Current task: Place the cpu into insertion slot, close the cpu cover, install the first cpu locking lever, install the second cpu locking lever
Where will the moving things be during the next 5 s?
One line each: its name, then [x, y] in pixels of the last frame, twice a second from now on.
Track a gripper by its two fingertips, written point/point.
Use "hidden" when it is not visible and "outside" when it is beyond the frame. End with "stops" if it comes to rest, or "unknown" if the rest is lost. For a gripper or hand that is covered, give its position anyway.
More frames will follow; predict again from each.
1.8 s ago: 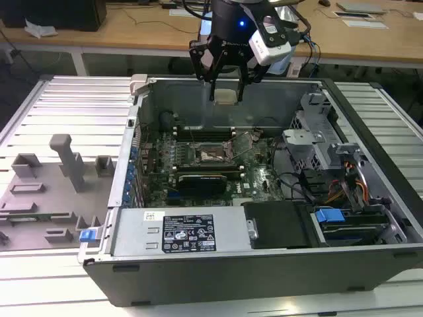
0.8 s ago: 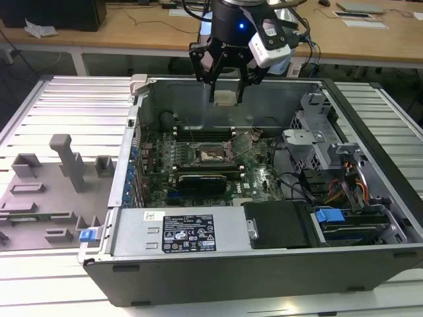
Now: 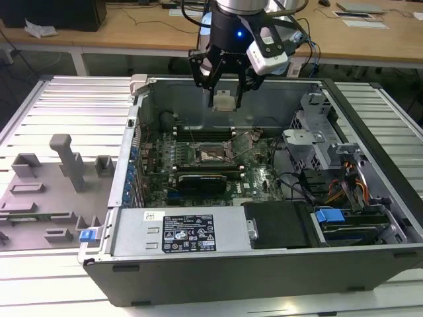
square silver CPU chip: [224, 103] [223, 106] [222, 109] [220, 111] [218, 115] [217, 119] [217, 124] [217, 126] stops
gripper: [235, 106]/[212, 105] [234, 108]/[211, 107] [233, 111]/[210, 110] [231, 113]/[209, 112] [228, 118]/[206, 117] [228, 121]/[206, 121] [227, 125]/[206, 125] [227, 128]/[206, 126] [228, 129]/[207, 125] stops

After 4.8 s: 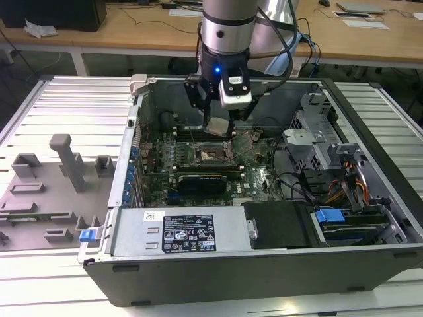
gripper: [229, 130]/[209, 125] [229, 132]/[210, 125] [229, 133]/[211, 124] [229, 134]/[213, 124] [229, 135]/[214, 125] [229, 137]/[215, 125] [229, 138]/[216, 125] [228, 139]/[218, 126] [227, 141]/[219, 127] stops

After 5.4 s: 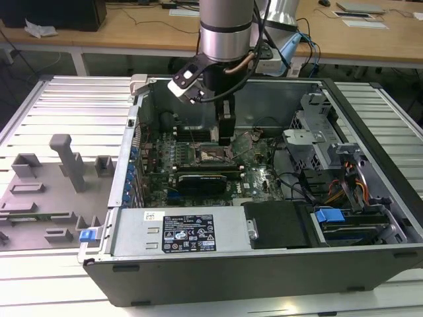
square silver CPU chip: [221, 135] [220, 137] [219, 140] [218, 143] [217, 144] [216, 145] [215, 147] [214, 149] stops
gripper: [224, 144]/[223, 129] [223, 145]/[222, 130] [222, 149]/[220, 134] [221, 151]/[219, 137] [219, 154]/[218, 140] [218, 153]/[217, 139] [216, 155]/[214, 141] [215, 157]/[214, 143] stops

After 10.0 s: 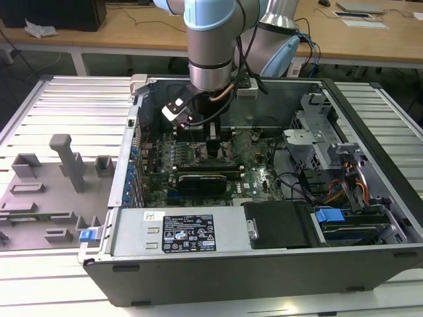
gripper: [213, 157]/[212, 147] [213, 153]/[212, 151] [212, 152]/[212, 152] [212, 152]/[212, 151] [212, 152]/[212, 152] [212, 152]/[212, 152] [213, 145]/[213, 145] [214, 138]/[214, 138] [214, 131]/[214, 131] stops

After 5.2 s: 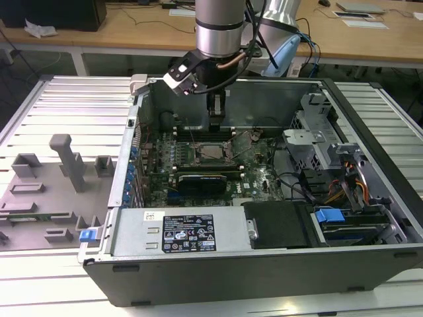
gripper: [214, 131]/[214, 131] [214, 131]/[214, 131] [215, 131]/[215, 131] [215, 131]/[215, 131] [221, 131]/[221, 131] [226, 131]/[226, 131] [232, 131]/[232, 131] [238, 131]/[238, 131] [246, 131]/[246, 131] [255, 131]/[255, 131] [258, 131]/[258, 131]

